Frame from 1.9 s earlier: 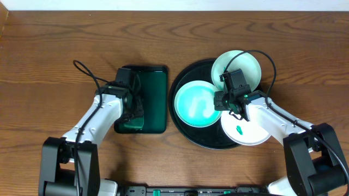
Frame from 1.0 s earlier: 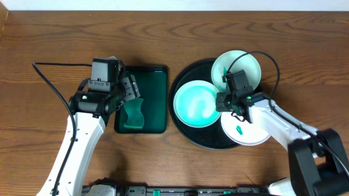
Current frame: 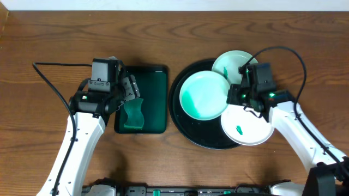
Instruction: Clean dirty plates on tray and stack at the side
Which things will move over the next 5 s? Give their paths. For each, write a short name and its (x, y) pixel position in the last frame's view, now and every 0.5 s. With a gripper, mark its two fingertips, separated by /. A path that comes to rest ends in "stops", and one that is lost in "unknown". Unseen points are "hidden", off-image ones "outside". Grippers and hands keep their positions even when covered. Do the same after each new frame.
mint plate with green liquid: (204, 95) (189, 75) (160, 82) (158, 73) (152, 69) (142, 61) (139, 60) (141, 59) (147, 63) (156, 69) (167, 74)
robot's right gripper: (229, 93)/(229, 93) (214, 76)/(214, 76) (185, 79)/(185, 79) (183, 69)/(183, 69) (174, 58)/(174, 58) (158, 50)/(158, 50) (150, 51)/(150, 51) (150, 51)/(150, 51) (153, 50)/(153, 50) (156, 50)/(156, 50) (177, 64)/(177, 64)

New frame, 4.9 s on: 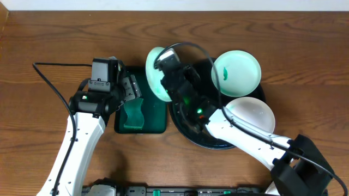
mint plate with green liquid: (164, 74) (179, 75) (204, 94) (205, 95) (205, 95) (205, 95) (205, 95) (205, 95) (203, 88) (245, 56) (302, 55)
robot's right gripper: (176, 61)/(176, 61) (198, 60)/(198, 60) (256, 48)/(256, 48) (282, 57)/(284, 58) (260, 67)/(268, 68) (218, 85)/(228, 83) (225, 87)/(230, 86) (227, 90)/(229, 90) (226, 87)/(226, 87) (272, 56)/(272, 56) (338, 67)/(338, 67)

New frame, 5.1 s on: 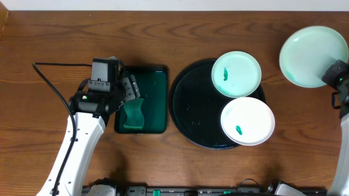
mint plate with green liquid: (314, 57) (303, 82) (299, 85) stops
white plate with green smear: (248, 121) (248, 121) (248, 121) (248, 121) (247, 121) (245, 120) (227, 119) (212, 115) (208, 116) stops
robot's right gripper: (341, 72)/(341, 72) (327, 94)/(327, 94) (314, 91)/(324, 98) (297, 69)/(314, 77) (268, 109)/(292, 117) (264, 124)/(275, 130) (247, 128)/(247, 128) (232, 125)/(232, 125) (219, 116)/(233, 123) (227, 105)/(239, 104) (225, 110)/(236, 107)

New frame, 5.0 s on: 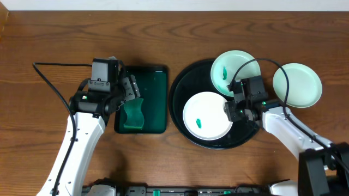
white plate with green smear: (208, 116) (208, 116) (209, 116) (215, 115) stops
robot's left gripper: (113, 90)/(134, 84) (113, 90)/(134, 84) (113, 90)/(134, 84) (113, 90)/(134, 84) (113, 90)/(134, 84) (113, 90)/(134, 84) (113, 90)/(134, 84) (113, 90)/(134, 84) (116, 92)/(137, 86) (118, 101)/(139, 95) (127, 112)/(140, 109)
robot's right gripper: (225, 110)/(236, 107) (227, 110)/(233, 108) (231, 110)/(231, 110) (240, 113)/(240, 113) (240, 115)/(240, 115) (237, 114)/(242, 114) (234, 111)/(243, 111) (237, 111)/(237, 111) stops

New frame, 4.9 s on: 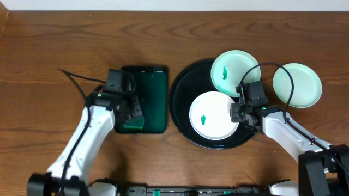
green sponge: (134, 114) (134, 114) (134, 114) (134, 113) (134, 108) (135, 105) (137, 101) (140, 101) stops
robot's left gripper: (126, 112)/(140, 108) (129, 110)/(141, 107) (127, 109)/(139, 107) (132, 112)/(136, 111) (131, 100)/(132, 100) (125, 85)/(127, 85) (135, 94)/(136, 94) (140, 96)/(142, 96) stops

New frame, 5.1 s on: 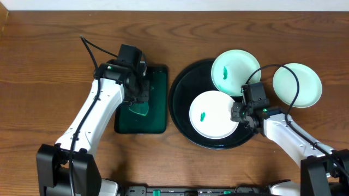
green sponge: (140, 101) (140, 102) (140, 103) (140, 103) (140, 102) (140, 102) (140, 101) (140, 101) (139, 100) (137, 94) (145, 86)
robot's left gripper: (140, 96)/(142, 96) (140, 96)/(142, 96) (141, 96)/(142, 96) (141, 98)/(142, 98) (140, 97)/(141, 97) (140, 97)/(141, 97) (140, 96)/(142, 96) (140, 96)/(142, 96) (140, 96)/(142, 96) (137, 93)/(138, 93) (134, 75)/(136, 75)

